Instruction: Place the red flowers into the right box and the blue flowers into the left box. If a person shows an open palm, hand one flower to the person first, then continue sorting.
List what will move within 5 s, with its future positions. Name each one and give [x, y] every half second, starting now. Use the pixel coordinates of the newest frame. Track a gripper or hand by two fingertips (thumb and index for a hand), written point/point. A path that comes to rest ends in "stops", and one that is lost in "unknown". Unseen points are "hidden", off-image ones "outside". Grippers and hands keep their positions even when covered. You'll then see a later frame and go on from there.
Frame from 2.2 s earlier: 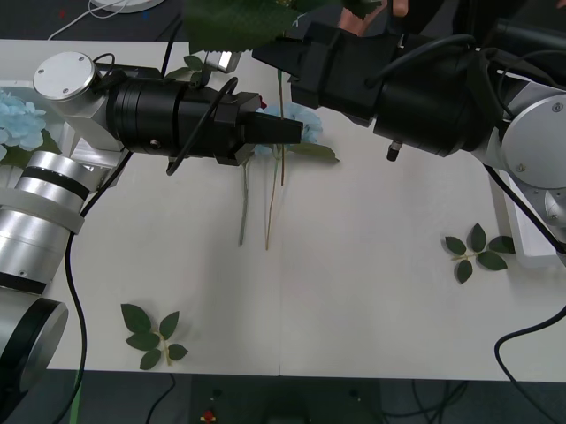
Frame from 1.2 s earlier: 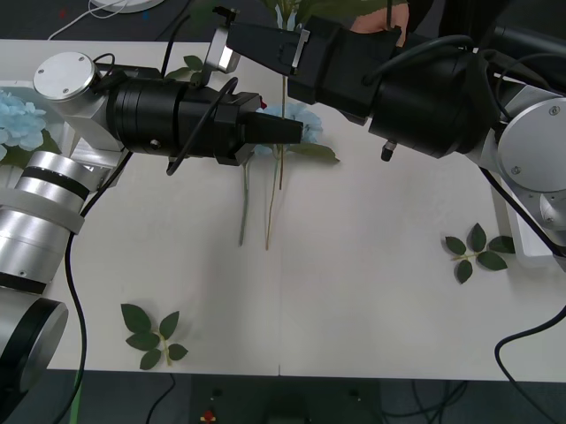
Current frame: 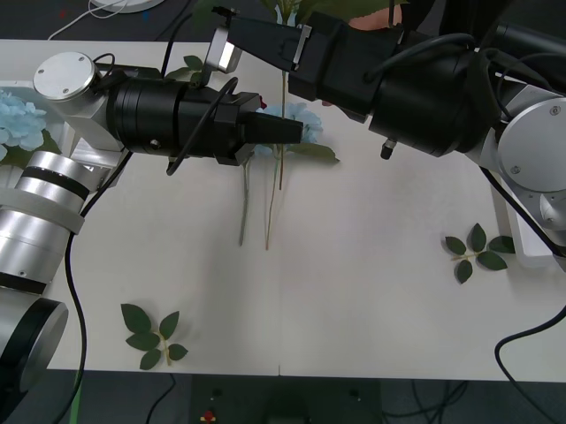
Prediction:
blue hydrangea flower: [285, 40] [285, 40] [285, 40] [285, 40] [272, 30] [223, 25] [159, 20] [122, 17] [106, 16] stops
left gripper: [302, 131]/[300, 135] [302, 131]/[300, 135] [302, 131]/[300, 135] [302, 131]/[300, 135] [294, 120]/[292, 125] [241, 116]/[239, 120] [172, 111]/[171, 116] [133, 108]/[131, 112] [116, 106]/[115, 110] stops
right gripper: [229, 29]/[249, 47] [229, 27]/[249, 45] [264, 48]/[280, 62] [310, 72]/[321, 80] [424, 83]/[429, 90] [494, 75]/[500, 80] [515, 89]/[528, 73] [530, 105]/[543, 79] [540, 120]/[548, 90] stops

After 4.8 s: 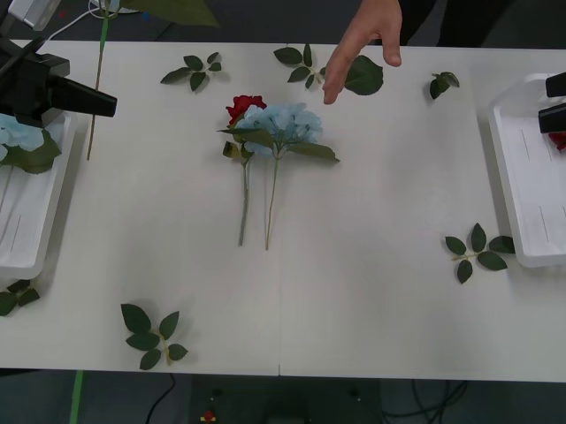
blue hydrangea flower: [106, 16] [106, 15] [105, 14] [76, 7] hidden hidden hidden hidden hidden hidden hidden
left gripper: [116, 105]/[115, 110] [116, 104]/[115, 109] [115, 103]/[114, 108] [89, 95]/[88, 99] outside outside outside outside outside [0, 146]/[4, 178] outside
human hand: [394, 64]/[328, 103] [396, 64]/[330, 102] [396, 64]/[330, 102] [394, 64]/[327, 102] [379, 62]/[314, 99] [350, 51]/[288, 86] [330, 42]/[271, 76] [337, 45]/[277, 79] [340, 46]/[280, 79] [342, 44]/[281, 79] [352, 42]/[290, 79]

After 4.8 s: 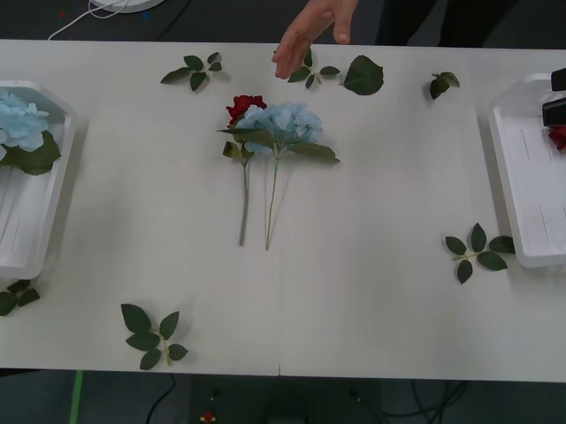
red rose: [244, 157] [244, 157] [244, 157] [244, 157] [244, 157] [244, 157] [244, 157] [244, 157] [244, 157] [237, 154] [224, 148]
left gripper: outside [85, 102]/[60, 132] [183, 102]/[134, 134] [233, 137]/[192, 170] [256, 161]/[214, 178] [266, 158]/[228, 173] [263, 163]/[232, 178] [258, 167]/[236, 179] [251, 172]/[241, 177] [241, 170]/[236, 173] [228, 164]/[223, 166]
human hand: [343, 42]/[282, 78] [365, 42]/[302, 81] [395, 49]/[331, 90] [424, 51]/[358, 95] [426, 49]/[360, 94] [433, 45]/[360, 93] [435, 43]/[359, 92] stops

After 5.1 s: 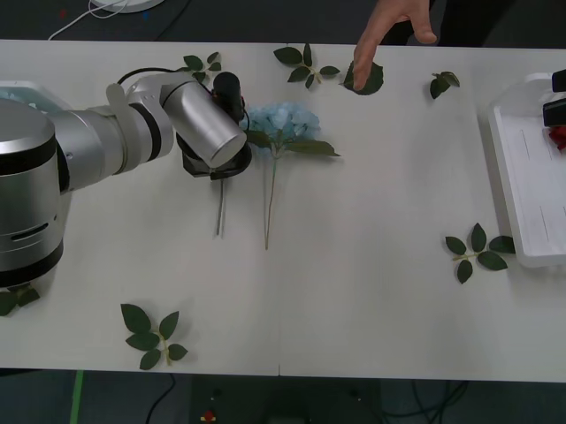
red rose: [222, 147] [213, 116] [173, 46] [153, 8] [187, 8] [266, 27] [336, 30] [379, 40] [416, 52] stops
left gripper: [225, 163]/[220, 164] [218, 136]/[211, 138] [176, 64]/[169, 66] [154, 6]/[147, 7] outside [271, 15]/[269, 21] [342, 21]/[341, 27] [388, 32]/[387, 38] [428, 44]/[427, 50] [431, 50]/[430, 56] [431, 50]/[429, 56]
right gripper: [544, 115]/[553, 81] [544, 115]/[553, 81] [544, 115]/[553, 81] [543, 117]/[552, 85] [539, 123]/[545, 98] [527, 105]/[539, 101] [491, 113]/[514, 101] [442, 120]/[444, 103] [400, 125]/[386, 106] [393, 120]/[386, 110] [389, 114]/[388, 111]

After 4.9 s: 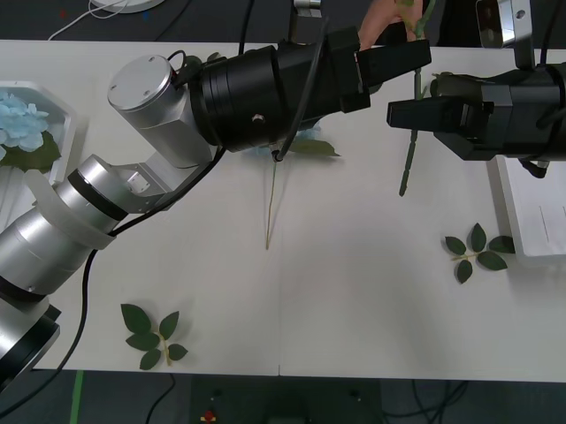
red rose: [417, 53] [418, 49] [422, 39] [430, 21] [437, 3] hidden hidden hidden hidden hidden hidden
left gripper: [430, 50]/[429, 56] [438, 49]/[428, 56] [397, 43]/[384, 49] [282, 27]/[272, 32] [166, 12]/[161, 15] [119, 33]/[117, 38] [116, 34]/[114, 40] [142, 51]/[130, 58] [206, 91]/[168, 105] [270, 131]/[207, 151] [275, 163]/[229, 173]
right gripper: [389, 116]/[388, 112] [390, 110]/[389, 106] [391, 106]/[390, 102] outside outside outside outside outside outside [526, 69]/[546, 118] [538, 86]/[564, 142]
human hand: [426, 40]/[353, 83] [426, 41]/[355, 83] [426, 48]/[365, 83] [427, 62]/[385, 82] [427, 76]/[405, 81] [423, 71]/[398, 76] [421, 69]/[396, 74] outside outside outside outside

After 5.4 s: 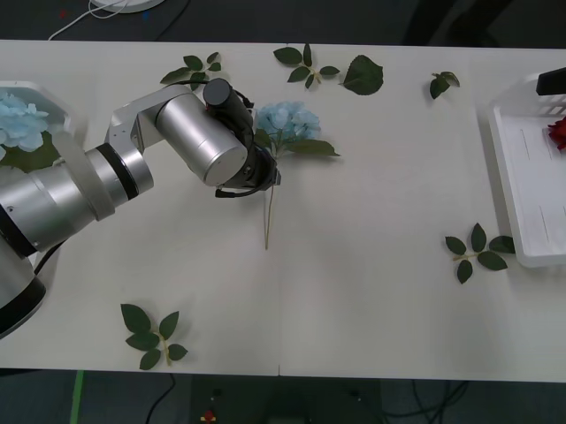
blue hydrangea flower: [278, 155] [278, 155] [280, 154] [282, 154] [284, 154] [257, 114] [204, 82] [187, 4] hidden hidden hidden
left gripper: [279, 178]/[241, 185] [298, 187]/[259, 190] [291, 186]/[264, 188] [284, 185]/[268, 187] [278, 184]/[272, 185] [250, 148]/[245, 150] [199, 116]/[194, 117] [189, 37]/[183, 39] outside outside outside
right gripper: [538, 85]/[564, 143] [515, 90]/[553, 146] [514, 91]/[552, 147] stops
human hand: outside outside outside outside [436, 84]/[371, 132] [440, 67]/[371, 120] [400, 57]/[335, 105] [382, 56]/[322, 102] [366, 53]/[309, 98] [298, 60]/[282, 73] [267, 18]/[253, 43]

